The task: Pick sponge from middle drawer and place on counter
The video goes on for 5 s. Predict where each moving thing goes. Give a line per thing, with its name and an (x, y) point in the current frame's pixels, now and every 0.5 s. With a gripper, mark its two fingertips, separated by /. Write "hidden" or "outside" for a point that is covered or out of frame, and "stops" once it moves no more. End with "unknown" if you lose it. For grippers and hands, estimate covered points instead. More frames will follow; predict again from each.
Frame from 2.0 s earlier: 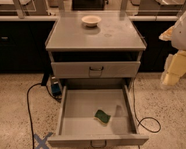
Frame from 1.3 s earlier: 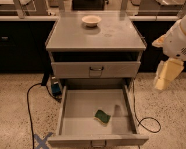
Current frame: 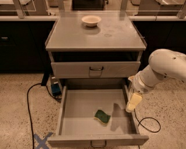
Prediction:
robot gripper with yellow fingers: (128, 111)/(128, 79) (126, 113)/(127, 80) (120, 118)/(121, 86) (116, 122)/(119, 91) (112, 128)/(116, 98) (111, 130)/(116, 102) (110, 127)/(117, 102) (108, 129)/(115, 105) (107, 129)/(114, 105) (100, 124)/(108, 104) (93, 119)/(102, 103)

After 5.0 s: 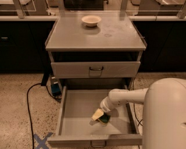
green and yellow sponge: (102, 117) (102, 117) (102, 117) (102, 117) (102, 117) (102, 117) (102, 118) (101, 119) (102, 120) (103, 117) (104, 108)
robot gripper with yellow fingers: (93, 119)/(102, 103) (93, 120)/(103, 104) (94, 122)/(104, 106) (94, 124)/(104, 108) (93, 126)/(103, 110) (94, 126)/(102, 112) (97, 121)/(101, 115) (97, 121)/(101, 115) (98, 122)/(102, 116) (99, 119)/(103, 113) (100, 110)/(104, 105)

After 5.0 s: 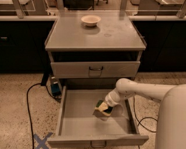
green and yellow sponge: (104, 108) (103, 93) (101, 82) (102, 77) (106, 62) (108, 40) (110, 29) (108, 30) (106, 31) (105, 33) (107, 35)
robot gripper with yellow fingers: (100, 110)/(104, 105) (98, 95)/(102, 90) (96, 84)/(101, 78) (97, 79)/(102, 73) (100, 64)/(106, 58) (102, 43)/(108, 36) (103, 32)/(109, 26) (102, 33)/(108, 26) (100, 34)/(106, 28) (99, 36)/(105, 30) (101, 37)/(107, 32)

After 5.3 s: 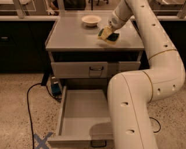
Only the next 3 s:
green and yellow sponge: (109, 37) (113, 37) (120, 37) (121, 36) (121, 36) (120, 37) (119, 37)
robot gripper with yellow fingers: (102, 38)/(108, 33) (107, 38)/(112, 33) (113, 37)/(119, 33) (113, 36)/(120, 33) (113, 36)/(120, 33) (112, 36)/(121, 32) (111, 36)/(123, 32)

